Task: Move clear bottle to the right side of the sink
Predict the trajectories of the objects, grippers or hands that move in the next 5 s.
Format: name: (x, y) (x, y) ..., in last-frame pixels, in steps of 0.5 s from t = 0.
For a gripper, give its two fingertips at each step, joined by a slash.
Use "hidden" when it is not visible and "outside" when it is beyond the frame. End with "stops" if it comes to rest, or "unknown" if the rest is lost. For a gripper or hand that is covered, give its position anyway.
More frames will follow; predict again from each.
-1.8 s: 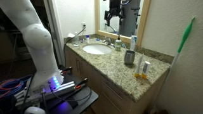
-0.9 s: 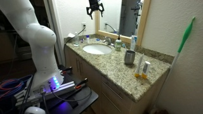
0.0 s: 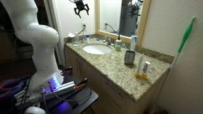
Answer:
gripper: (88, 15)/(81, 18) (86, 14)/(80, 17) (78, 18)/(72, 20) (77, 25)/(71, 26) (78, 31)/(74, 32) (78, 30)/(74, 32) (79, 31)/(75, 33) (79, 30)/(75, 33) (75, 18)/(70, 21) (77, 26)/(73, 29) (78, 30)/(73, 32)

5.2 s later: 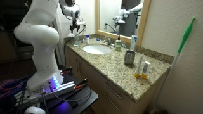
clear plastic bottle: (76, 39) (76, 39) (76, 39) (76, 39) (75, 39) (74, 34) (73, 29) (73, 25) (79, 27) (83, 27) (91, 31)
gripper: (77, 32)/(72, 33) (77, 33)/(72, 34) (77, 34)/(72, 35) (77, 35)/(72, 36) (76, 36)/(73, 36) (78, 33)/(74, 34) (75, 25)/(71, 26) (74, 23)/(69, 24) (82, 25)/(77, 24) (84, 22)/(78, 22) (93, 29)/(88, 28)

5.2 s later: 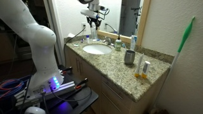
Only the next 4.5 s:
clear plastic bottle: (94, 33) (100, 32) (106, 31) (111, 32) (116, 34) (119, 36) (123, 39) (123, 42) (124, 46) (124, 48)
gripper: (97, 30)/(92, 28) (101, 29)/(96, 27) (113, 25)/(109, 23) (115, 31)/(111, 29) (119, 32)/(116, 29) (125, 35)/(123, 32) (124, 37)/(123, 34) (124, 42)/(123, 39) (126, 45)/(125, 42) (127, 44)/(125, 40)

